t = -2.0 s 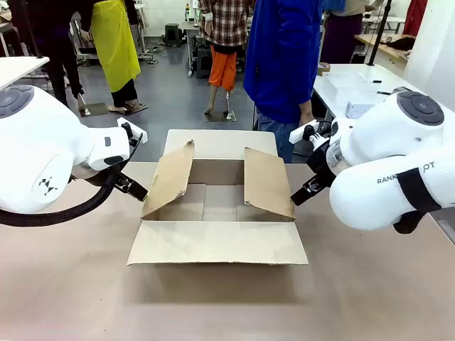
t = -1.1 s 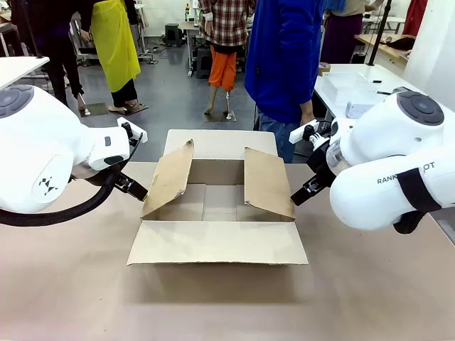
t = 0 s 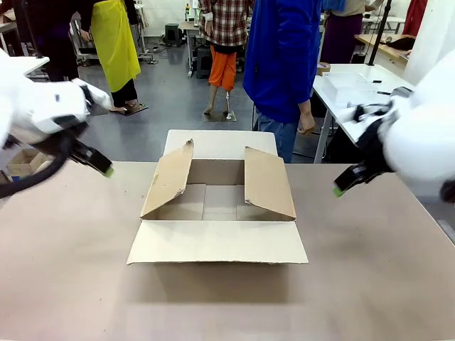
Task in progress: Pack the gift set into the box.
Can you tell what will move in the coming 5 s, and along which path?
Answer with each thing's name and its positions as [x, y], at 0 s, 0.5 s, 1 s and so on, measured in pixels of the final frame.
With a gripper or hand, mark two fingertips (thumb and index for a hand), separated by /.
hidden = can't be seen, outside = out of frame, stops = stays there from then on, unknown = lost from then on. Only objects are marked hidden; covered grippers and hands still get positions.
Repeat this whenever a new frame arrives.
small white box: [363, 110] [363, 110] [363, 110] [363, 110] [362, 85] [351, 92] stops
gray CAMPUS pencil case: [407, 102] [407, 102] [407, 102] [407, 102] [407, 102] [407, 102] [407, 102] [407, 102] [406, 95] [401, 77] [384, 71]
human hand on the left: [314, 128]/[307, 133] [316, 117]/[311, 123] [374, 87]/[381, 89] [371, 106]/[378, 114] [371, 78]/[378, 85] [359, 83]/[366, 86] [363, 82]/[371, 84] [375, 77]/[384, 79] [405, 86]/[415, 89] [401, 73]/[411, 77] [385, 68]/[394, 71]
robot's left gripper: [109, 176]/[82, 161] outside outside outside outside [60, 137]/[45, 148] [140, 151]/[116, 151] [142, 148]/[118, 149] [175, 167]/[148, 161] [199, 175]/[170, 162] [187, 175]/[156, 160]
robot's right gripper: [362, 182]/[335, 194] outside/[450, 129] outside outside outside [372, 139]/[345, 130] [302, 151]/[280, 160] [298, 157]/[286, 164] stops

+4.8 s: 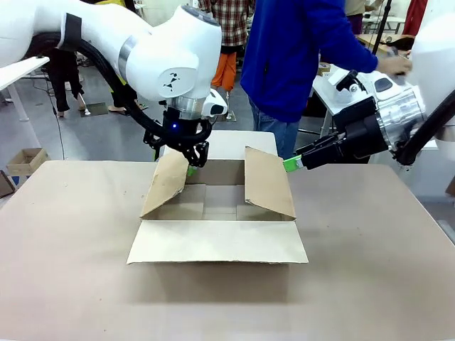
gray CAMPUS pencil case: [398, 67] [363, 77] [346, 81] [344, 81] [344, 81] [344, 81] hidden [344, 81] hidden hidden hidden
human hand on the left: [398, 65]/[409, 70] [364, 71]/[371, 74] [344, 76]/[350, 79] outside outside [381, 87]/[388, 91] outside [350, 82]/[357, 85] outside outside outside
robot's left gripper: [191, 173]/[160, 159] [184, 169]/[152, 154] [166, 145]/[132, 130] [133, 148]/[98, 138] [119, 175]/[89, 181] [120, 181]/[99, 193] stops
robot's right gripper: [297, 157]/[284, 166] [297, 157]/[284, 166] [297, 157]/[284, 166] [297, 157]/[284, 166] [297, 157]/[285, 166] [297, 157]/[285, 166] [262, 152]/[242, 161] [260, 146]/[232, 163] [258, 151]/[226, 166] [271, 174]/[236, 178] [278, 182]/[244, 186]

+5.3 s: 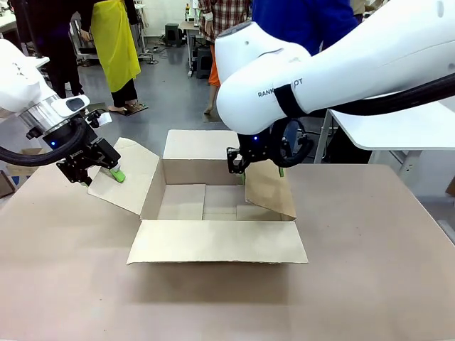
translucent plastic basket: hidden [346, 87] [346, 87] hidden hidden [315, 97] [304, 103] [290, 100] [254, 105] [219, 154] [218, 171]
small white box: hidden [349, 94] [349, 94] hidden hidden [295, 98] [278, 105] [260, 99] [215, 100] [178, 146] [177, 166]
gray CAMPUS pencil case: hidden hidden [344, 81] hidden hidden [318, 91] [307, 97] [295, 94] [262, 97] [230, 143] [228, 162]
black marker pen: hidden hidden hidden hidden hidden hidden [308, 110] [291, 107] [254, 112] [219, 159] [218, 179]
human hand on the left: outside outside outside outside [320, 79]/[324, 88] [293, 89]/[296, 101] [268, 94]/[273, 108] [253, 85]/[252, 98] [212, 83]/[202, 92] [171, 129]/[159, 136] [175, 132]/[164, 141]
human hand on the right: outside outside outside outside [331, 61]/[337, 68] [324, 74]/[331, 81] [320, 80]/[329, 88] [319, 76]/[327, 86] [302, 85]/[309, 98] [271, 121]/[284, 143] [273, 132]/[282, 149]
robot's right gripper: [280, 176]/[246, 181] [304, 161]/[268, 169] [329, 155]/[292, 160] [354, 175]/[316, 174] stops

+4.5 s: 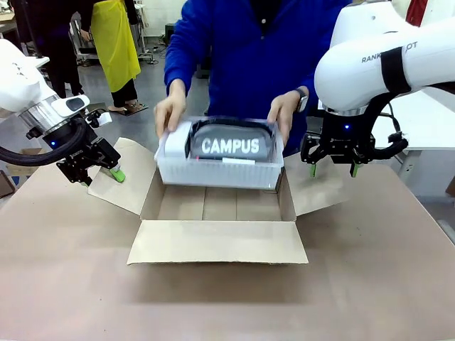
translucent plastic basket: [219, 154] [218, 171] [217, 188] [217, 195] [217, 195] [217, 195] [217, 195] [217, 195] [217, 195] [217, 195] hidden
small white box: [178, 146] [177, 166] [175, 186] [175, 195] [175, 195] [175, 195] [175, 195] hidden hidden hidden hidden
gray CAMPUS pencil case: [230, 143] [228, 162] [226, 181] [225, 189] [225, 189] [225, 189] [225, 189] [225, 189] [225, 189] [225, 189] hidden
black marker pen: [219, 159] [218, 179] [217, 199] [217, 207] [217, 207] [217, 207] [217, 207] [217, 207] [217, 207] hidden hidden
human hand on the left: [171, 129]/[159, 136] [175, 132]/[164, 141] [180, 135]/[169, 145] outside outside [169, 143]/[158, 147] [154, 142]/[137, 145] [160, 158]/[170, 177] [138, 189]/[164, 201] [131, 208]/[155, 222] [179, 184]/[164, 201]
human hand on the right: [271, 121]/[284, 143] [273, 132]/[282, 149] [276, 143]/[281, 155] [277, 155]/[282, 164] [278, 155]/[282, 165] [281, 151]/[291, 156] [286, 150]/[313, 143] [268, 159]/[276, 169] [270, 160]/[280, 169] [251, 164]/[263, 164] [235, 172]/[255, 183]
robot's left gripper: [121, 181]/[97, 191] [121, 181]/[97, 191] [121, 181]/[97, 191] [116, 167]/[95, 180] outside/[8, 127] outside outside stops
robot's right gripper: [352, 176]/[314, 175] [352, 176]/[314, 175] [352, 176]/[314, 175] [357, 165]/[318, 161] [437, 161]/[418, 128] [447, 181]/[436, 142] [446, 175]/[436, 136] stops

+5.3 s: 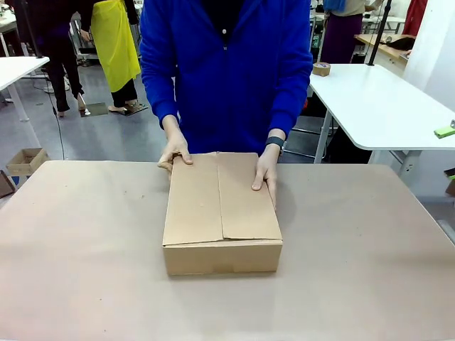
human hand on the left: [191, 163]/[171, 170] [194, 161]/[173, 174] [194, 161]/[173, 180] [194, 161]/[173, 180] [194, 161]/[173, 180] [194, 162]/[173, 180] [194, 162]/[173, 180] [193, 162]/[173, 180] [193, 161]/[173, 178] [193, 160]/[173, 177] [193, 156]/[176, 169]
human hand on the right: [255, 188]/[274, 209] [255, 183]/[274, 205] [248, 162]/[268, 183] [248, 162]/[268, 183] [248, 162]/[268, 183] [248, 162]/[268, 183] [248, 162]/[268, 182] [249, 162]/[268, 181] [250, 161]/[268, 179] [251, 161]/[268, 178] [252, 155]/[264, 169]
robot's left gripper: outside outside outside/[19, 133] [123, 175]/[147, 172] [125, 178]/[149, 175] [163, 182]/[179, 168] [185, 197]/[195, 176] [185, 202]/[192, 182] [192, 208]/[197, 187] stops
robot's right gripper: [447, 175]/[436, 137] [447, 175]/[436, 137] [417, 173]/[404, 142] [295, 164]/[279, 166] [293, 166]/[278, 169] [236, 137]/[225, 152] [232, 174]/[231, 196] [234, 177]/[233, 200] [243, 181]/[243, 203] stops

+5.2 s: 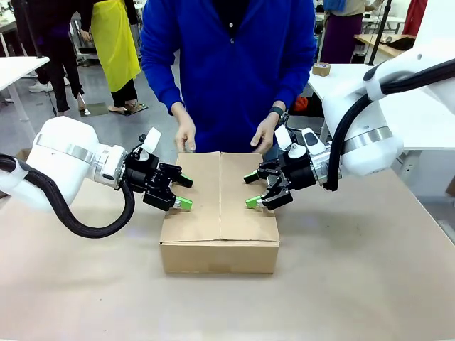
brown tape roll: [321, 69] [321, 69] [321, 69] [308, 65] [288, 67] [242, 95] [236, 107] [232, 116] [225, 128] [223, 131] [224, 132]
human hand on the left: [193, 149]/[182, 156] [226, 156]/[221, 163] [272, 153]/[267, 161] [292, 100]/[293, 109] [294, 64]/[299, 73] [230, 95]/[232, 104] [214, 103]/[207, 112] [223, 199]/[214, 210] [221, 251]/[212, 259] [231, 257]/[217, 270] [243, 250]/[224, 270]
human hand on the right: [253, 144]/[257, 154] [280, 143]/[284, 148] [326, 70]/[333, 66] [311, 62]/[318, 69] [289, 60]/[296, 75] [239, 79]/[246, 92] [235, 87]/[242, 103] [230, 104]/[240, 117] [223, 122]/[233, 133] [221, 127]/[231, 136] [221, 128]/[231, 138]

